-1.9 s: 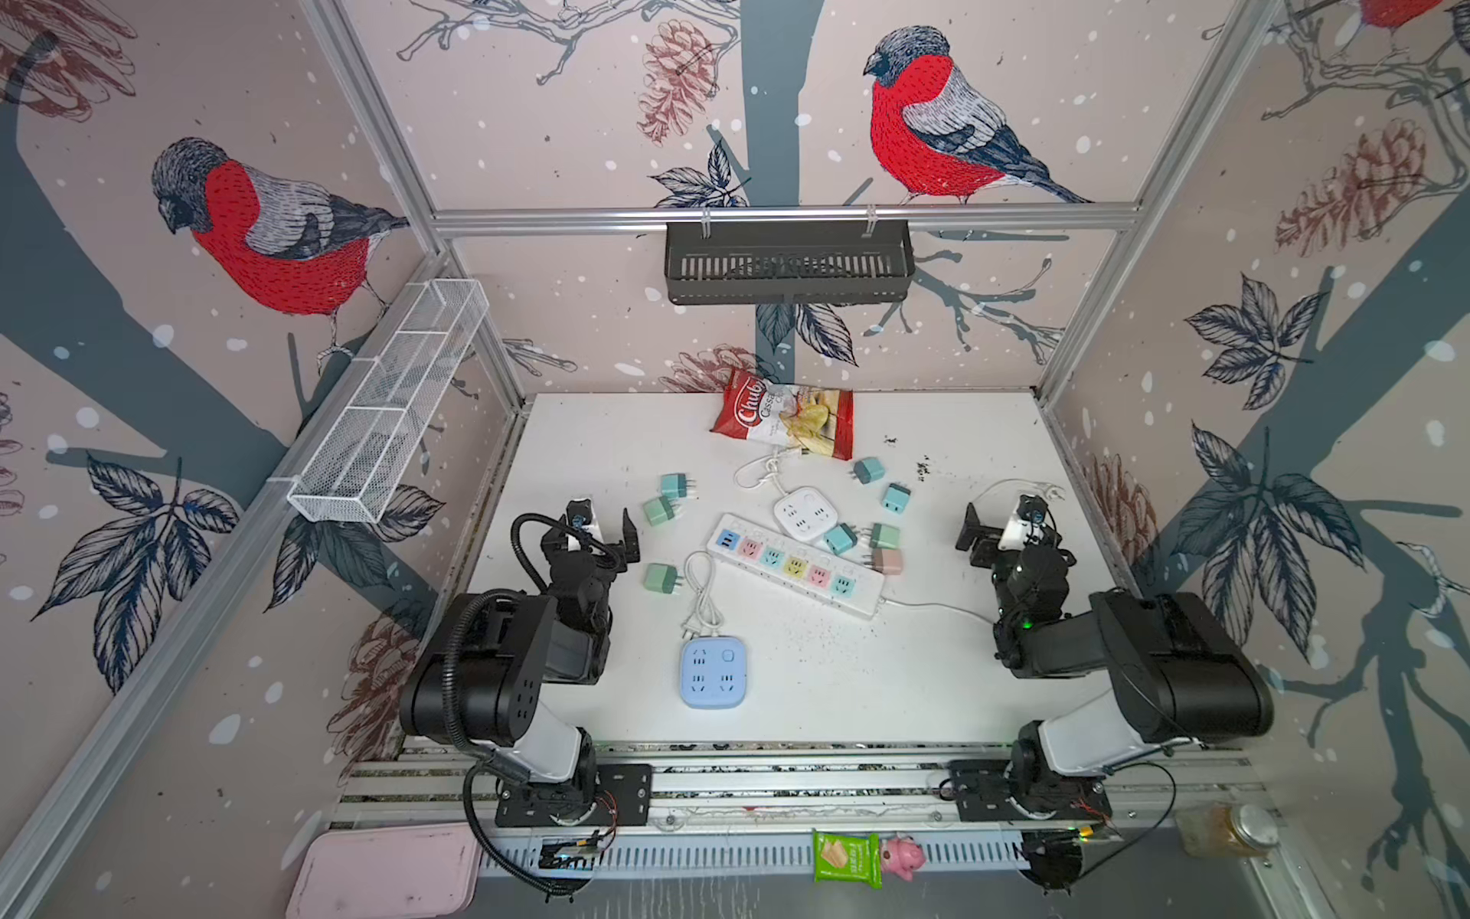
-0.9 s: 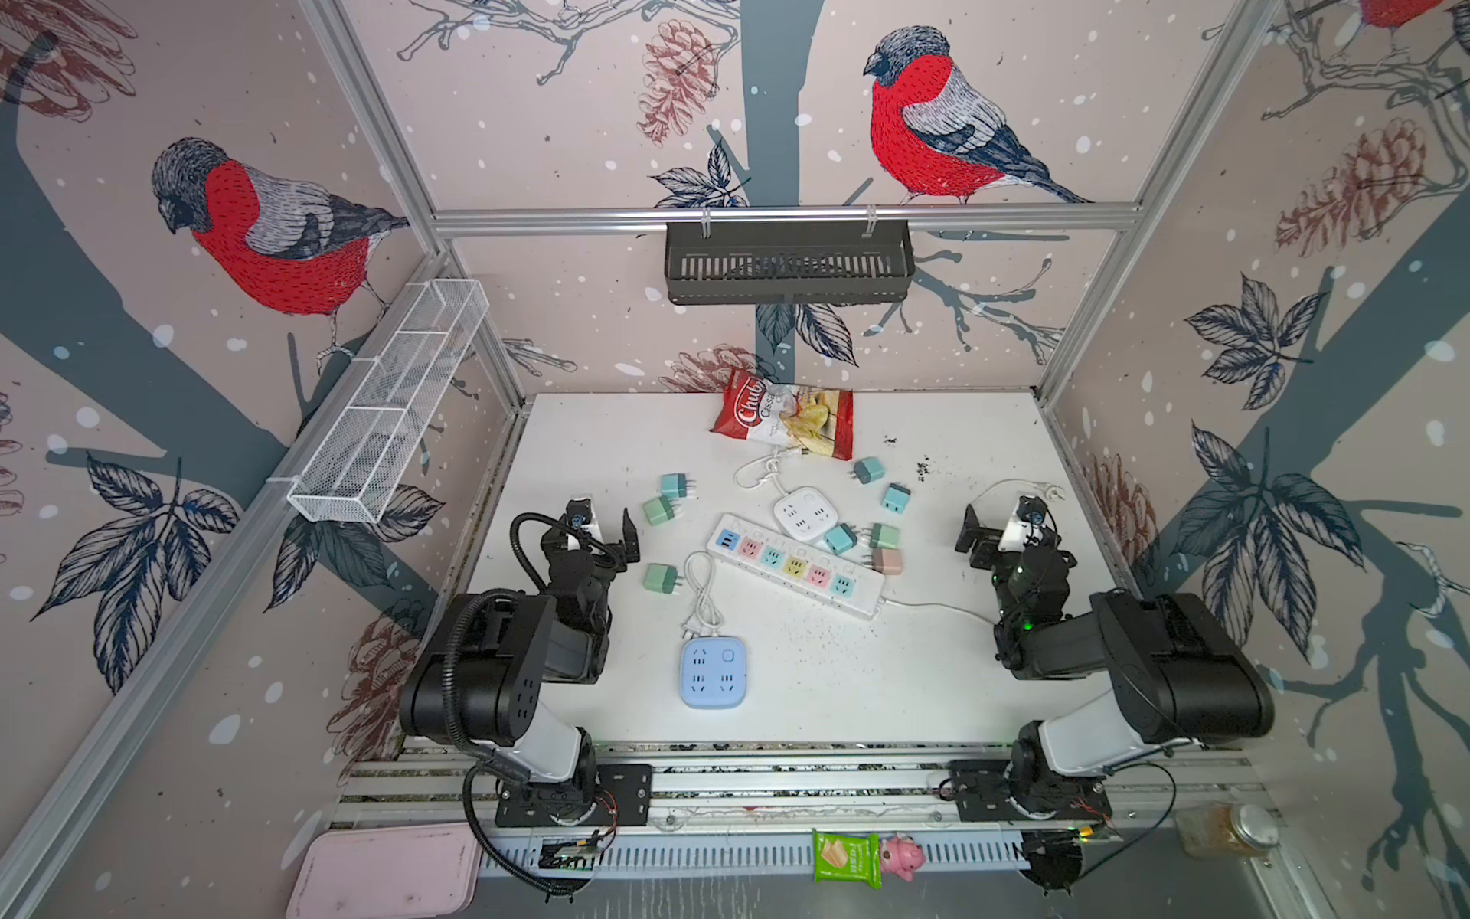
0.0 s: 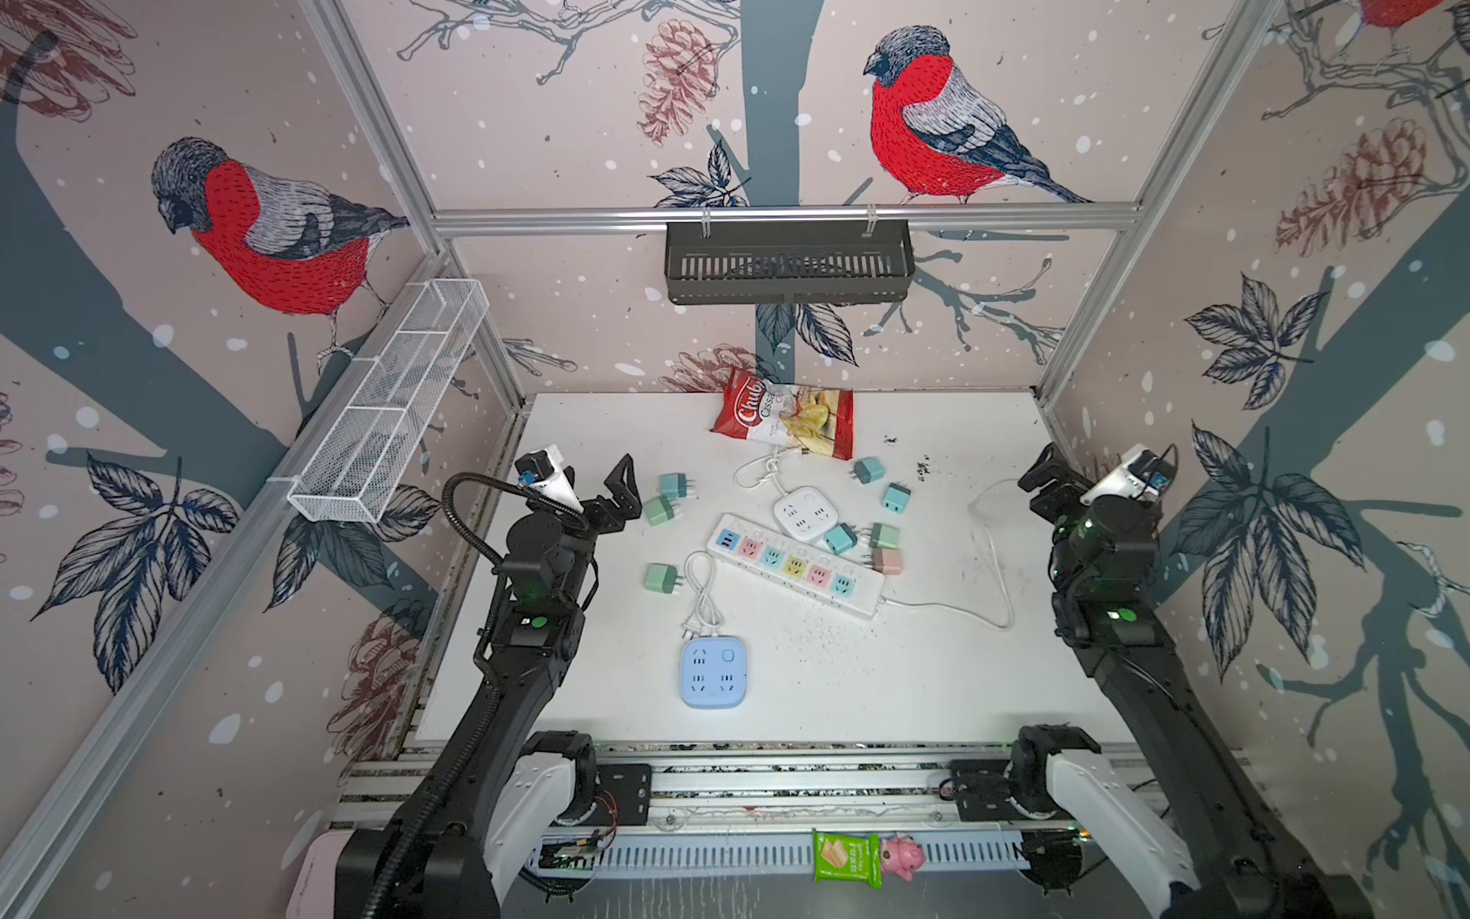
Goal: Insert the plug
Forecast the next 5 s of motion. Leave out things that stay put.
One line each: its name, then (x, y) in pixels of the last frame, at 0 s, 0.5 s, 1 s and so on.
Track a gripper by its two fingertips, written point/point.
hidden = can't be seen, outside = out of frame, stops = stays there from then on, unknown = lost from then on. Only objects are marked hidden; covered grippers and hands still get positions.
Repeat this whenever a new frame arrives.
white power strip with colored sockets: (795, 565) (795, 565) (795, 565) (795, 565) (793, 565) (794, 566) (796, 567) (818, 577) (837, 586) (842, 588) (846, 596)
left gripper: (567, 466)/(629, 455) (602, 489)/(650, 466) (625, 496)/(650, 480) (681, 532)/(701, 518) (715, 551)/(732, 529) (736, 557)/(751, 529) (757, 563)/(771, 533) (790, 588)/(800, 554) (782, 603)/(790, 563) (752, 594)/(769, 552) (724, 567)/(755, 542)
right gripper: (1050, 443)/(1112, 466) (919, 510)/(960, 533) (873, 524)/(900, 542) (874, 525)/(897, 542) (867, 537)/(886, 556) (860, 551)/(871, 575) (858, 561)/(858, 591) (870, 562)/(865, 596) (877, 552)/(875, 585) (842, 540)/(842, 576) (825, 551)/(828, 586)

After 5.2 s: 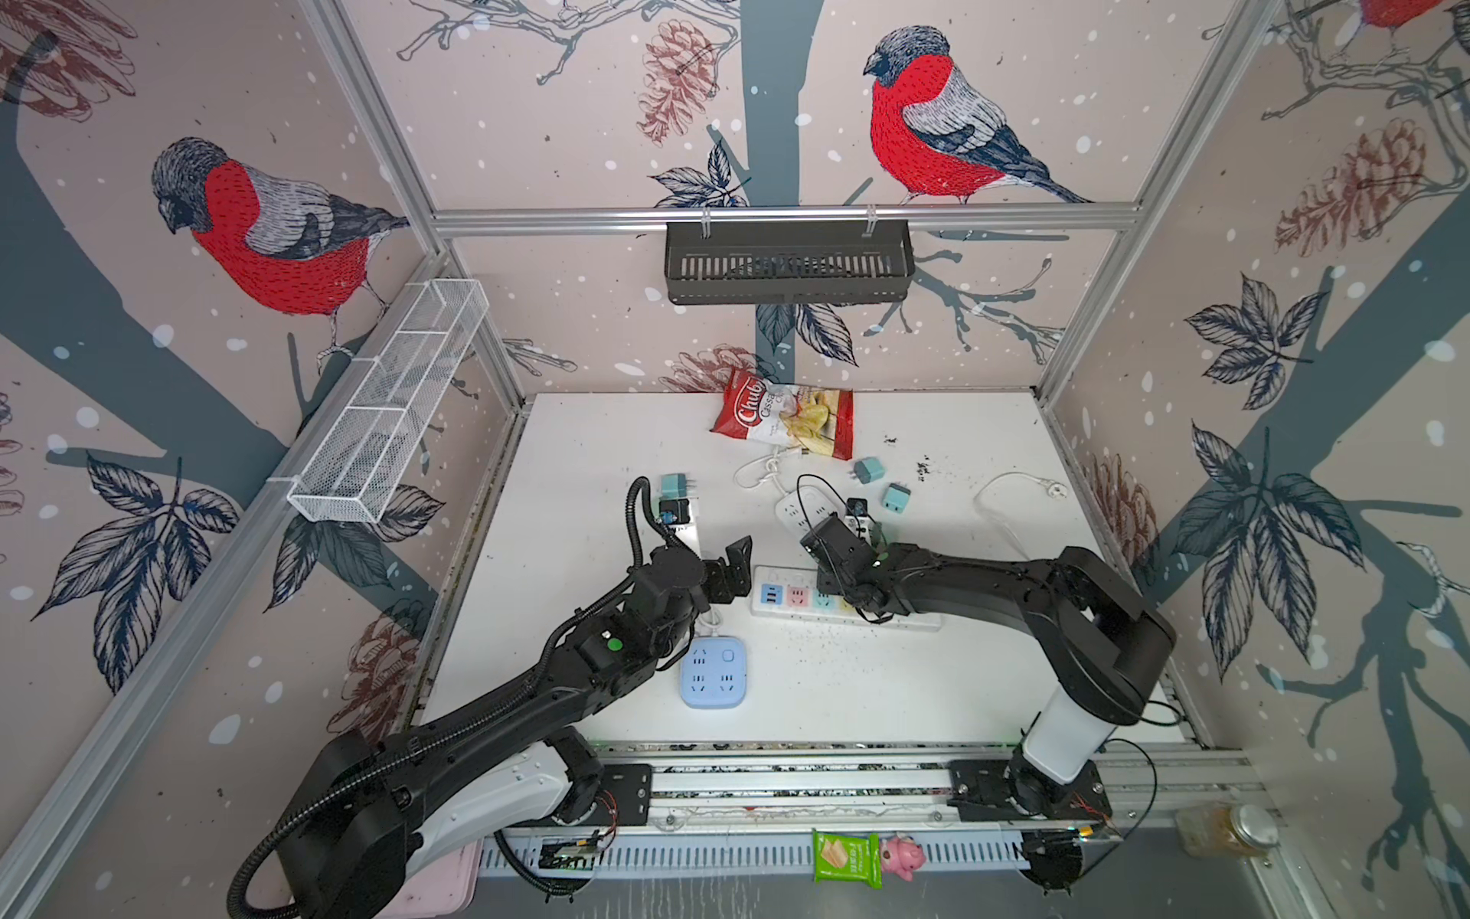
white power strip with colored sockets: (848, 600) (855, 627) stops
right gripper: (818, 556)/(822, 590) (825, 584)/(827, 620) (836, 583)/(843, 613) (863, 562)/(880, 583) (875, 555)/(897, 572) (868, 556)/(894, 570) (872, 559)/(898, 571) (882, 561)/(905, 572) (871, 554)/(896, 567) (871, 558)/(896, 570) (877, 567)/(900, 574)

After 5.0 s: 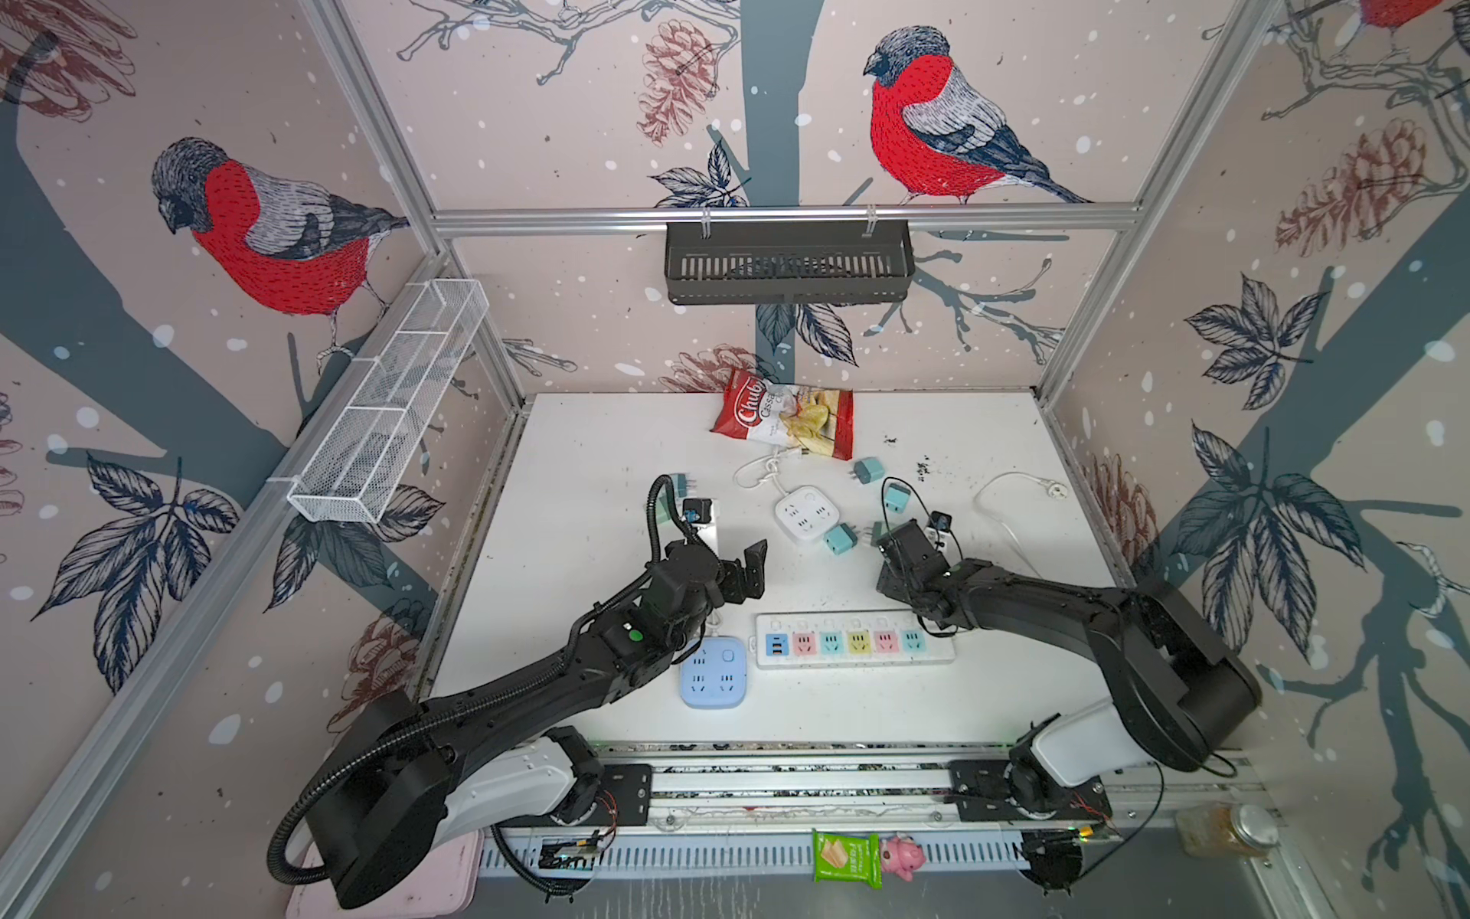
pink plug adapter: hidden hidden hidden hidden (924, 556) (921, 571) (899, 576) (873, 593) (865, 599) hidden hidden
left gripper: (719, 556)/(765, 540) (719, 556)/(765, 540) (720, 556)/(766, 541) (718, 550)/(765, 541) (726, 534)/(775, 549) (768, 545)/(811, 580) (821, 579)/(853, 621) (833, 590)/(861, 636) (832, 581)/(860, 624) (849, 579)/(869, 613) (861, 583)/(874, 609)
right gripper: (877, 567)/(900, 574) (873, 563)/(898, 567) (874, 562)/(898, 567) (884, 550)/(910, 555) (907, 549)/(941, 553) (901, 571)/(937, 560) (880, 583)/(912, 560) (856, 602)/(882, 575) (851, 611)/(872, 581) stops

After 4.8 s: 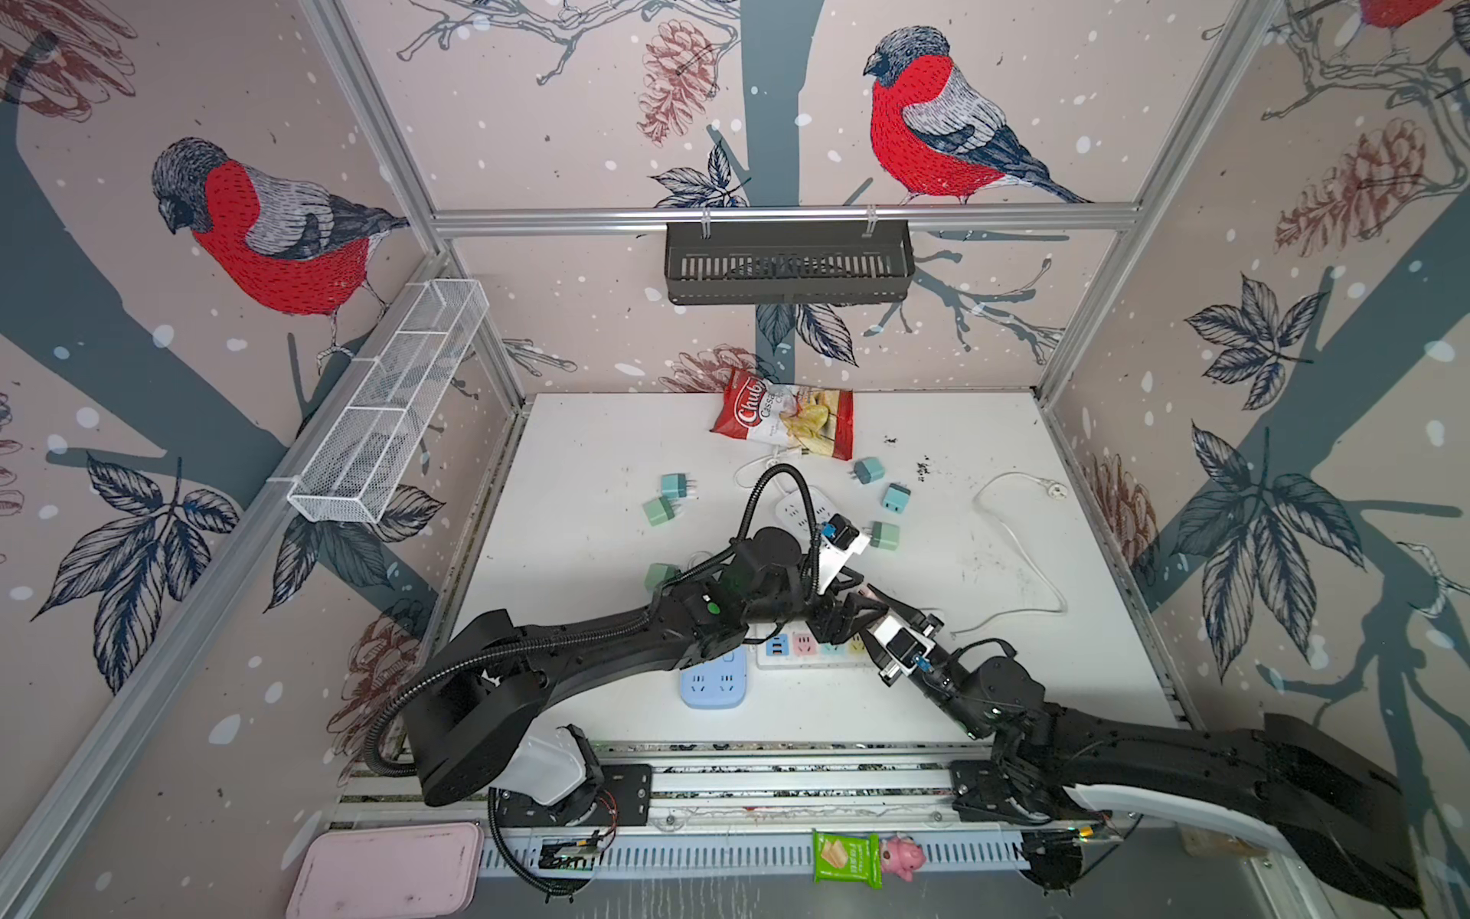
pink plug adapter: hidden hidden hidden (808, 577) (790, 574) (834, 604) (896, 611) hidden hidden hidden hidden
left gripper: (861, 581)/(875, 609) (861, 585)/(873, 609) (861, 586)/(873, 609) (818, 570)/(835, 587) (790, 563)/(811, 577) (836, 595)/(852, 611) (898, 600)/(907, 616) (914, 613)/(920, 633) stops
right gripper: (852, 611)/(871, 584) (850, 611)/(867, 584) (850, 615)/(866, 584) (862, 590)/(918, 548) (969, 540)/(1036, 531) (995, 531)/(1052, 542) (1020, 522)/(1070, 547) (1001, 529)/(1049, 555) stops

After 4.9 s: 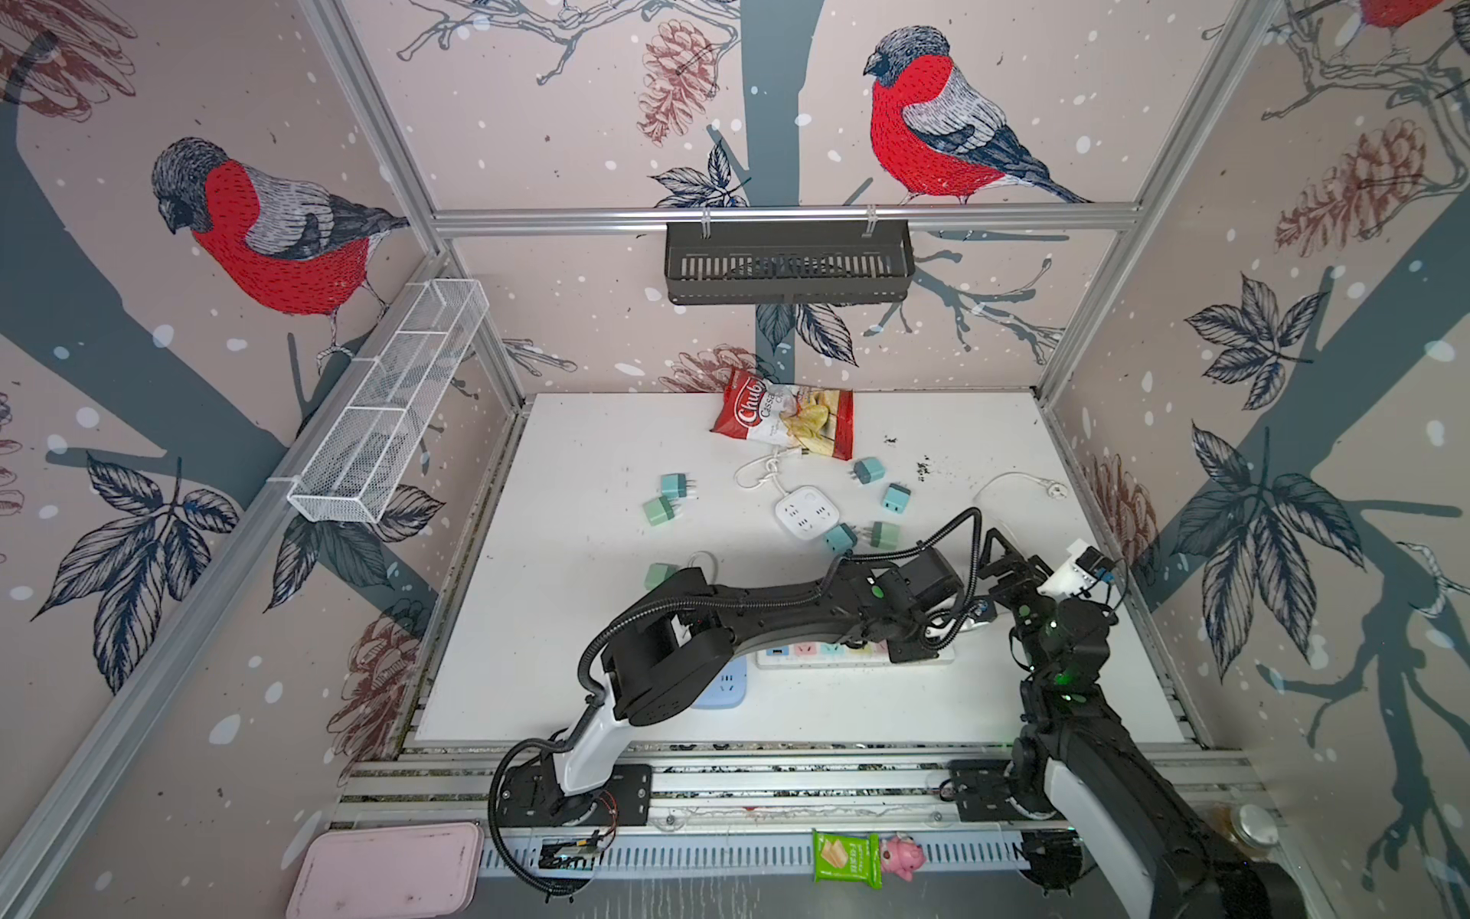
left gripper: (919, 616)/(923, 639) (914, 616)/(918, 639) (910, 614)/(915, 644) (904, 608)/(913, 663) (847, 556)/(869, 606) (759, 518)/(801, 540) (704, 524)/(757, 524) stops
right gripper: (992, 528)/(1038, 556) (992, 528)/(1038, 556) (992, 528)/(1038, 556) (991, 531)/(1037, 558) (986, 536)/(1030, 563) (953, 529)/(987, 552) (907, 519)/(931, 535) (877, 522)/(900, 538) (874, 530)/(899, 540) stops

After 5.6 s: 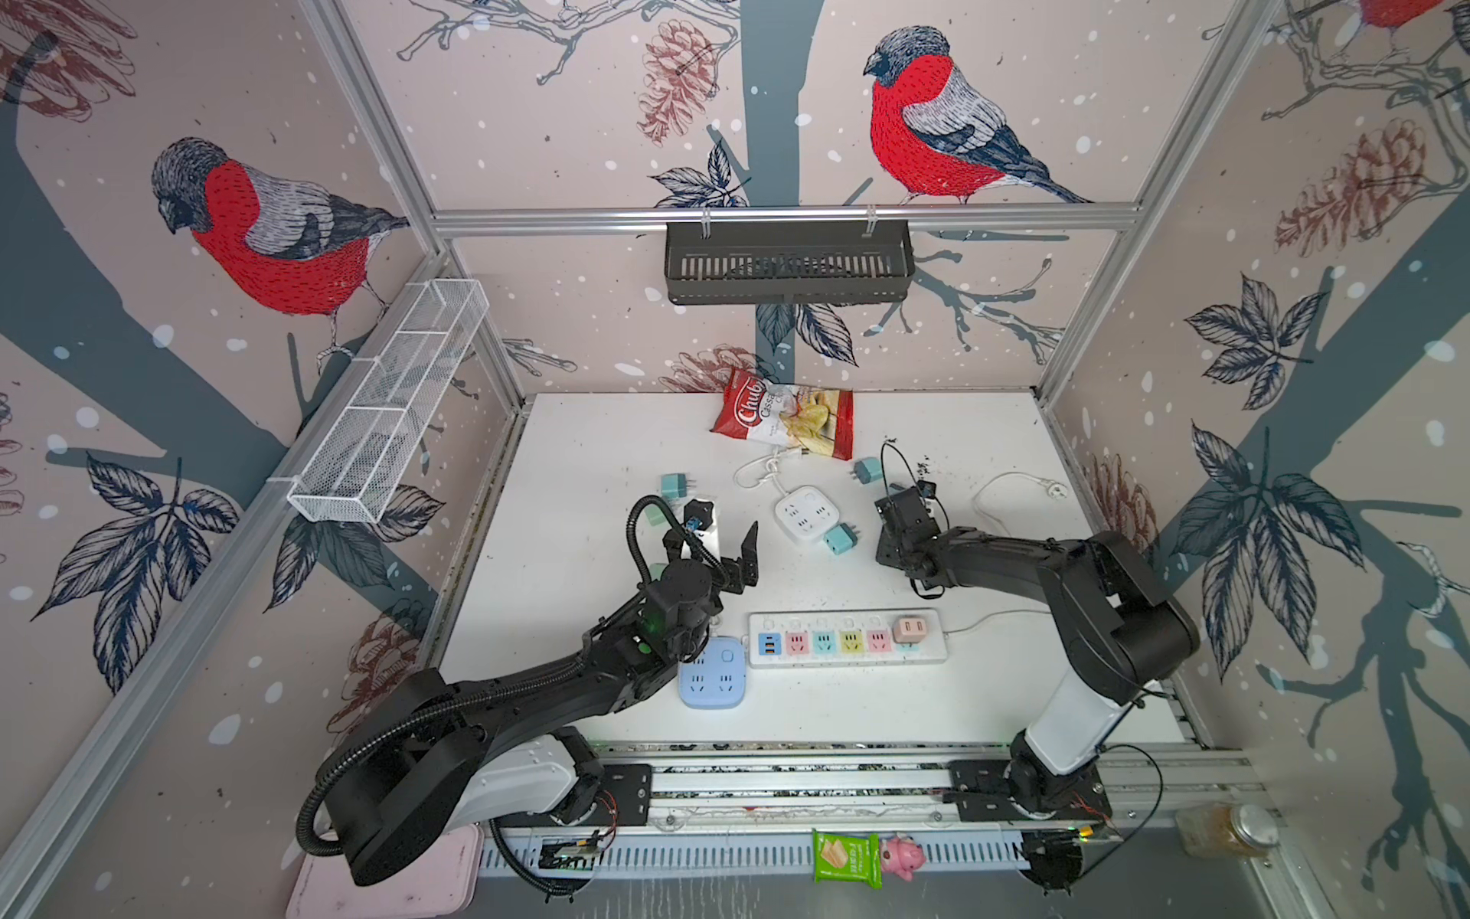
green plug adapter: hidden hidden hidden (930, 531) (875, 570) (845, 604) (859, 600) (866, 590) hidden hidden hidden
left gripper: (701, 524)/(756, 522) (701, 524)/(756, 522) (698, 519)/(758, 519) (703, 510)/(763, 522) (760, 538)/(804, 574) (831, 563)/(845, 620) (850, 572)/(864, 616) (864, 577)/(882, 600) (849, 573)/(865, 594) (835, 569)/(848, 587) (820, 565)/(831, 581)
right gripper: (877, 545)/(900, 547) (880, 545)/(903, 547) (884, 538)/(910, 540) (912, 535)/(949, 533) (859, 584)/(891, 561) (836, 623)/(855, 590) (855, 623)/(871, 584) (859, 613)/(880, 577) (898, 584)/(933, 561) (937, 554)/(987, 546) (976, 524)/(1040, 531)

